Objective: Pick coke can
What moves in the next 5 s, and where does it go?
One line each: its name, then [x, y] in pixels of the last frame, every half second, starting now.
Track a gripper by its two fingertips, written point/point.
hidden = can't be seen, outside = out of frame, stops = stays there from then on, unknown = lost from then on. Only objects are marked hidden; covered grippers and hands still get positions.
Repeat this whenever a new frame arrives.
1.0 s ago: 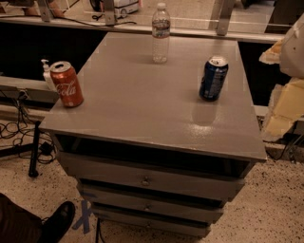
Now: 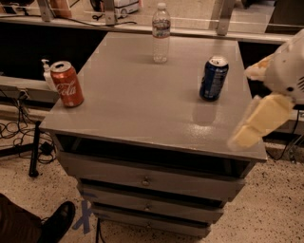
white gripper with yellow fingers: [230, 145]/[246, 72] [185, 152]/[211, 87] [151, 149]/[186, 92] [136, 141]/[172, 88] [121, 134]/[158, 85] [104, 127]/[142, 81] [83, 119]/[122, 76] [64, 114]/[104, 74] [47, 107]/[89, 69] [43, 93]/[74, 67] [45, 87]/[71, 68]

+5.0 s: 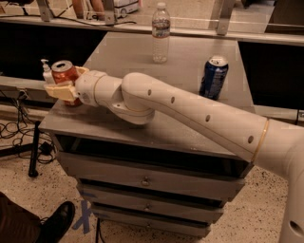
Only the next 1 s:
red coke can: [68, 84] [82, 73] [104, 55]
white gripper with yellow fingers: [45, 87]/[71, 68] [61, 76]/[87, 58] [83, 56]/[111, 41]

